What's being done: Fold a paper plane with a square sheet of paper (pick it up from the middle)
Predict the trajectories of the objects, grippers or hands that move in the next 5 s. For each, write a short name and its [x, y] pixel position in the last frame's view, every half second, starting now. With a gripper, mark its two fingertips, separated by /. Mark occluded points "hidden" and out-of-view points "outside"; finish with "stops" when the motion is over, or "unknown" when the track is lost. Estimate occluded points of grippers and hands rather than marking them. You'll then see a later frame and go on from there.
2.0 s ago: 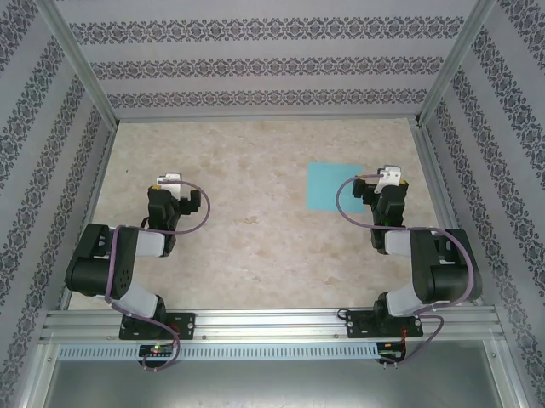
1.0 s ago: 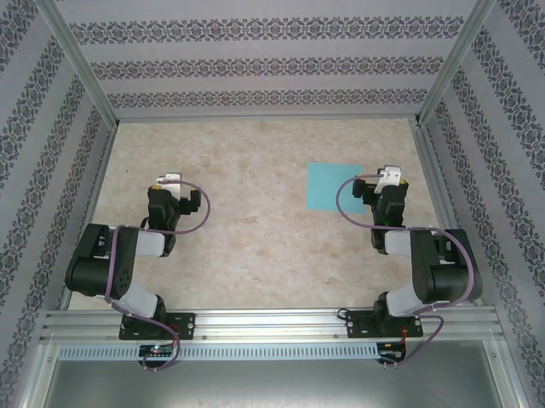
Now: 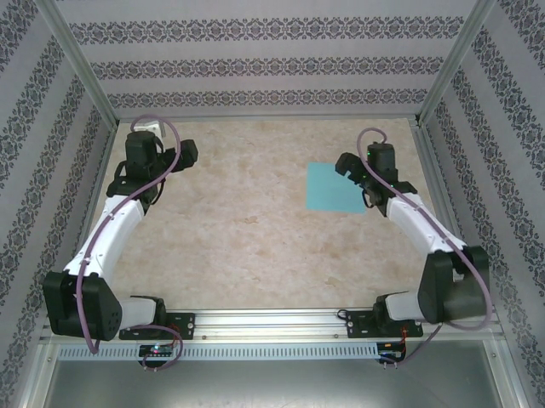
light blue paper sheet: [336, 187] [336, 187] [332, 201] [317, 230] [313, 237] [313, 237] [312, 239] [311, 241] [311, 241] [310, 241] [307, 239]
robot's left gripper: [159, 154]/[189, 146] [166, 168]/[195, 159] [169, 170]/[197, 161] [171, 171]/[198, 162] [171, 172]/[198, 163] [172, 175]/[199, 166] [172, 176]/[199, 167] [174, 178]/[201, 169] stops
robot's right gripper: [343, 162]/[368, 176] [310, 168]/[334, 179] [307, 184]/[331, 195] [281, 232]/[309, 238] [290, 206]/[315, 217] [270, 207]/[293, 214] [260, 232]/[284, 235] [291, 225]/[321, 228] [291, 240]/[320, 240] [291, 241]/[318, 242] [294, 240]/[314, 241]

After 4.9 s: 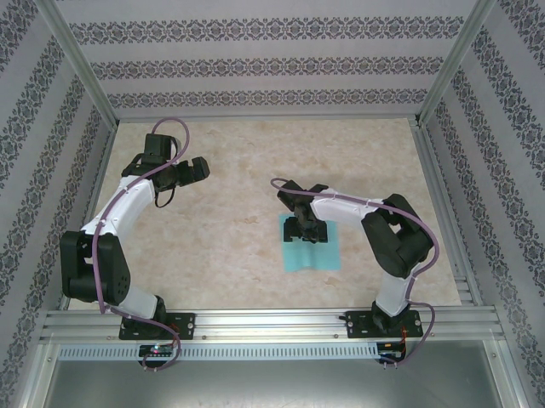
light blue paper sheet: [309, 241] [297, 232] [293, 229] [288, 225] stops
robot's left gripper: [176, 180]/[203, 171] [190, 188]/[213, 177] [217, 200]/[238, 191] [240, 208]/[256, 202] [263, 216]/[268, 214] [278, 231]/[278, 230] [283, 232]/[283, 232] [283, 238]/[283, 238] [283, 238]/[283, 238] [283, 238]/[283, 237] [267, 222]/[272, 219]
robot's right gripper: [292, 240]/[315, 241] [286, 229]/[295, 232] [270, 214]/[277, 218] [283, 221]/[298, 226] [285, 220]/[301, 225] [286, 220]/[301, 225] [287, 221]/[301, 225] [286, 219]/[300, 224] [290, 218]/[306, 224] [292, 223]/[304, 227] [292, 225]/[303, 228]

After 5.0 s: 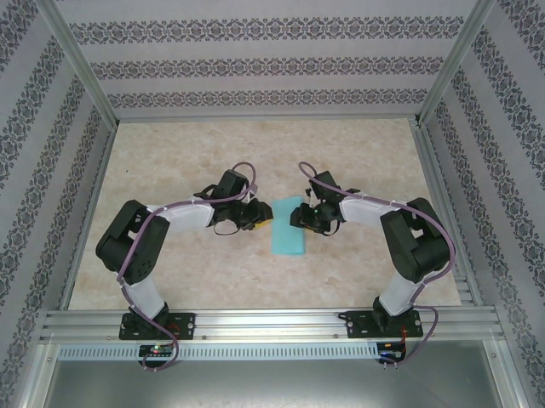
robot's left gripper: [267, 222]/[273, 219] [261, 223]/[267, 219] [255, 221]/[261, 218] [246, 223]/[251, 219] [247, 224]/[252, 220] [256, 224]/[261, 221] [263, 226]/[267, 224] [274, 228]/[274, 228] stops

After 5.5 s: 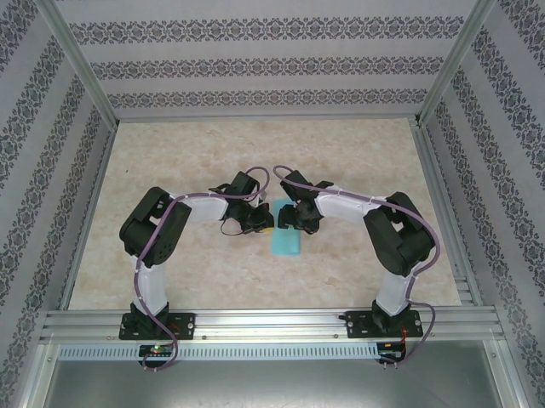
robot's right gripper: [284, 226]/[302, 228] [285, 210]/[294, 213] [283, 224]/[284, 224] [290, 228]/[292, 228] [299, 228]/[300, 228] [289, 215]/[290, 215] [296, 216]/[297, 216] [291, 204]/[293, 205] [295, 206]/[296, 207] [305, 192]/[307, 193] [287, 229]/[288, 230]

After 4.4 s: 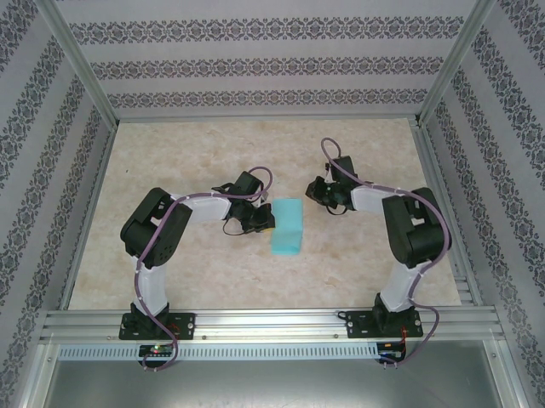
light blue paper sheet: [287, 226] [287, 226] [287, 226] [287, 226] [286, 226] [282, 225] [261, 221] stops
robot's left gripper: [271, 230]/[272, 230] [272, 230]/[272, 230] [271, 231]/[272, 230] [271, 231]/[272, 231] [272, 229]/[273, 229] [271, 228]/[272, 228] [252, 222]/[254, 221] [264, 232]/[264, 232] [266, 236]/[266, 236] stops
robot's right gripper: [306, 193]/[308, 194] [289, 225]/[290, 225] [288, 239]/[290, 239] [298, 253]/[299, 253] [297, 236]/[300, 237] [287, 239]/[289, 240] [266, 233]/[267, 234] [272, 218]/[272, 218] stops

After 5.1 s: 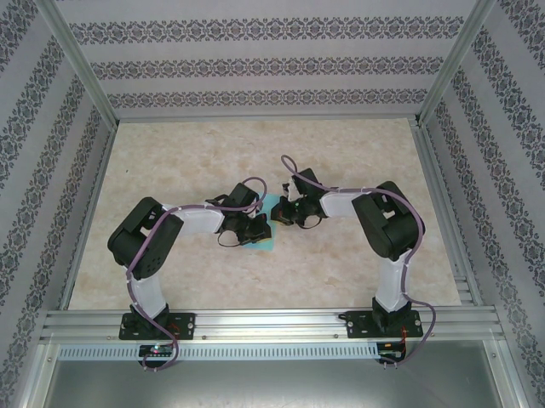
robot's left gripper: [269, 239]/[269, 239] [269, 238]/[269, 238] [269, 238]/[269, 238] [271, 219]/[271, 219] [264, 215]/[264, 215] [264, 216]/[264, 215] [264, 217]/[264, 216] [263, 217]/[266, 215] [230, 203]/[240, 196] [223, 226]/[234, 219] [231, 241]/[243, 234]
robot's right gripper: [271, 219]/[271, 219] [275, 206]/[275, 206] [285, 185]/[285, 185] [282, 205]/[282, 205] [267, 226]/[267, 226] [267, 232]/[267, 232] [267, 247]/[267, 247] [273, 248]/[273, 248] [261, 214]/[266, 215] [263, 220]/[272, 221] [259, 219]/[267, 220]

